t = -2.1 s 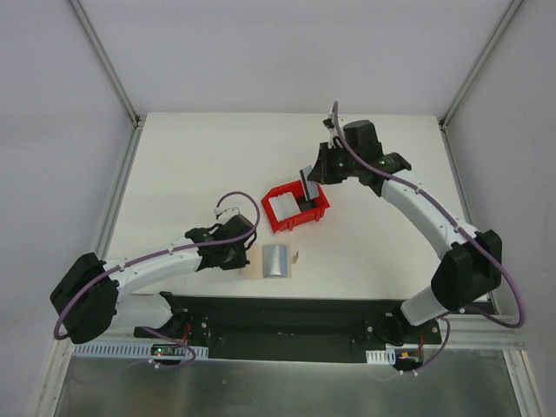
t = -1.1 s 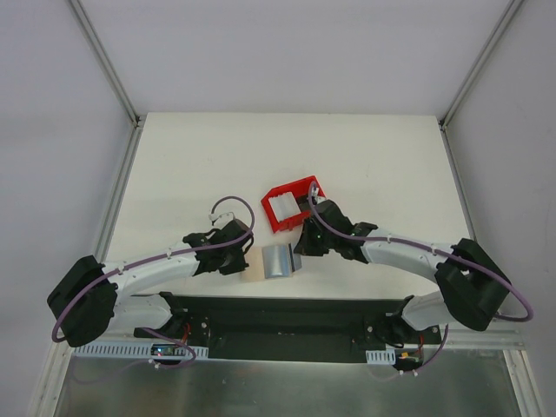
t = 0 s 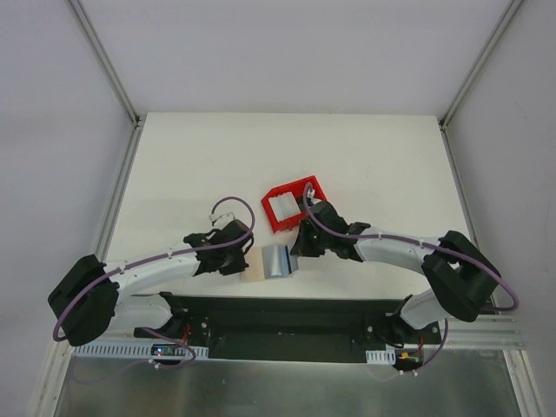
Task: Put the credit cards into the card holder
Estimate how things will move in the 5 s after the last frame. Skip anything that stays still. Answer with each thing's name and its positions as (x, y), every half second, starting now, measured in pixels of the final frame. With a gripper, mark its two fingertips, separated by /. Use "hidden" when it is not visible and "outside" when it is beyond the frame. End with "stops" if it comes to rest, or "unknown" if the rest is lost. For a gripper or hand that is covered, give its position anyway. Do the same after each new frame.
beige card holder with blue sleeves: (268, 262) (268, 262) (272, 263) (275, 262) stops
silver credit card with black stripe: (292, 259) (280, 256) (273, 259) (280, 259) (286, 259) stops
robot's left gripper: (243, 267)/(244, 267) (245, 268)/(245, 267) (248, 268)/(249, 267) (251, 267)/(251, 267) (253, 266)/(254, 266) (253, 266)/(254, 265) (255, 265)/(255, 265) (254, 265)/(255, 265) (254, 264)/(255, 264) (248, 264)/(252, 263) (247, 261)/(252, 260)
robot's right gripper: (291, 252)/(291, 252) (280, 250)/(280, 250) (270, 253)/(270, 253) (277, 245)/(277, 245) (282, 253)/(282, 253) stops

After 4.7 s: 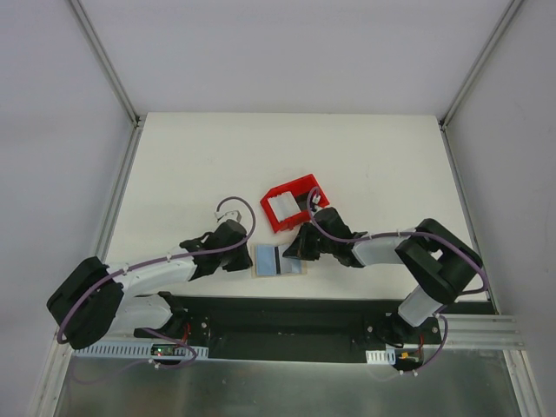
silver credit card with black stripe: (287, 260) (286, 260) (285, 260) (281, 262) (281, 263) (280, 264) (276, 265) (274, 265) stops
robot's right gripper: (284, 255)/(284, 255) (283, 255)/(283, 255) (283, 255)/(283, 255) (277, 257)/(277, 257) (278, 258)/(278, 258) (283, 257)/(289, 259) (277, 262)/(279, 262) (275, 262)/(277, 263) (269, 264)/(271, 264) (268, 263)/(273, 264) (284, 255)/(289, 255)

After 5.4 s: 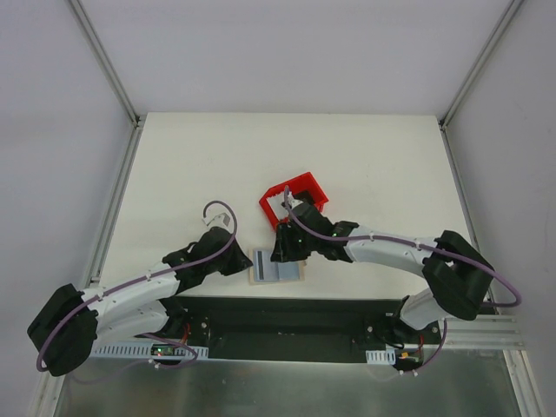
robot's right gripper: (272, 259)/(280, 258) (258, 267)/(271, 263) (259, 267)/(272, 263) (258, 268)/(272, 263) (257, 266)/(273, 261) (264, 263)/(278, 257) (267, 262)/(281, 256) (266, 262)/(281, 256) (263, 266)/(278, 260) (259, 267)/(277, 258) (265, 265)/(282, 257)

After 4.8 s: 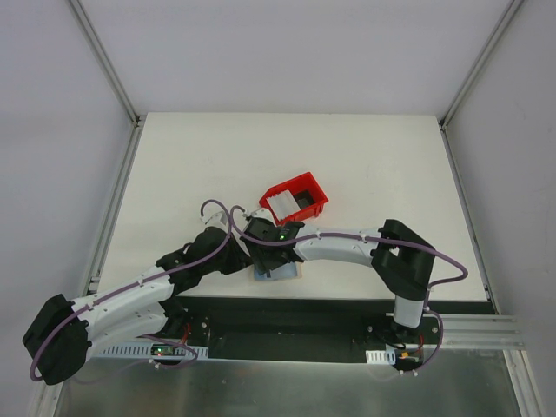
silver credit card with black stripe: (278, 263) (283, 261) (286, 260) stops
robot's right gripper: (264, 267)/(281, 258) (272, 261)/(288, 254) (292, 257)/(307, 252) (290, 215)/(309, 212) (283, 195)/(303, 192) (281, 202)/(301, 200) (279, 204)/(296, 202) (282, 202)/(295, 201) (285, 200)/(294, 199) (290, 198)/(292, 198) (294, 196)/(294, 196)

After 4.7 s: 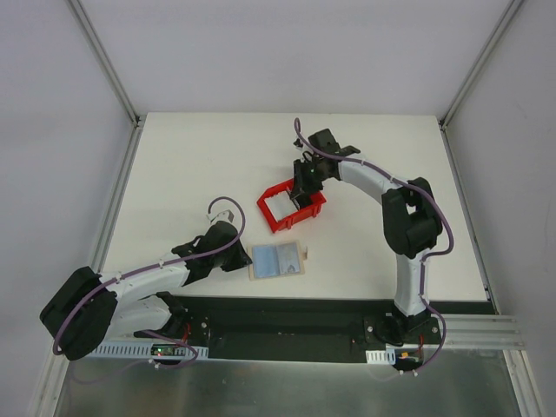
red plastic bin with cards: (291, 203) (288, 205) (284, 206) (283, 207) (283, 207) (282, 207) (280, 209) (276, 211) stops
robot's right gripper: (292, 197)/(293, 197) (293, 196)/(293, 196) (288, 200)/(289, 199) (284, 201)/(289, 201) (273, 200)/(287, 198) (274, 204)/(283, 204) (276, 204)/(280, 203) (279, 201)/(280, 201) (286, 199)/(286, 199) (281, 201)/(281, 201) (276, 202)/(277, 202)

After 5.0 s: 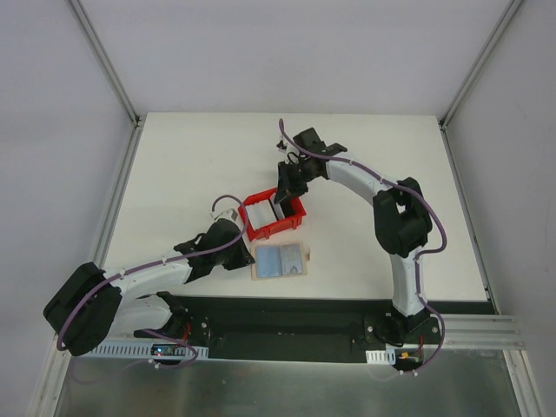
silver credit card with black stripe: (276, 207) (274, 207) (275, 208) (281, 207) (279, 209) (279, 209) (283, 229) (288, 248) (288, 258) (287, 265) (286, 270)
robot's right gripper: (276, 202)/(277, 202) (274, 203)/(275, 203) (276, 203)/(276, 203) (284, 201)/(284, 201) (281, 207)/(281, 207) (284, 204)/(284, 204) (293, 188)/(293, 188) (296, 244)/(296, 244) (290, 253)/(290, 253) (288, 261)/(288, 261) (289, 265)/(289, 265)

